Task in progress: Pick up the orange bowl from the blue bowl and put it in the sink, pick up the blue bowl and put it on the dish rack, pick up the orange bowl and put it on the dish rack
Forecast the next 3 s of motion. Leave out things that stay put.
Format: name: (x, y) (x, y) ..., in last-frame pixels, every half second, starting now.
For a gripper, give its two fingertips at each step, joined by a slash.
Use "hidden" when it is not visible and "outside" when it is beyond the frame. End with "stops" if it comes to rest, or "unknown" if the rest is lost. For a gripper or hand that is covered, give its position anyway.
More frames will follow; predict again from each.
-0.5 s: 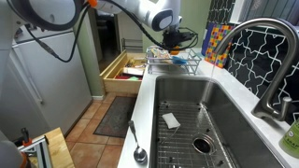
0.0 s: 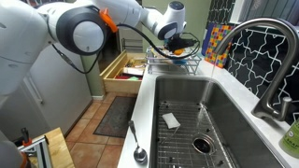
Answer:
blue bowl: (178, 60) (178, 60) (178, 60) (178, 60) (177, 57) (175, 50) (173, 43)
gripper: (174, 52)/(173, 53) (175, 53)/(175, 53) (175, 55)/(174, 55) (175, 57)/(174, 57) (178, 56)/(172, 56) (183, 47)/(171, 48) (183, 37)/(169, 37)

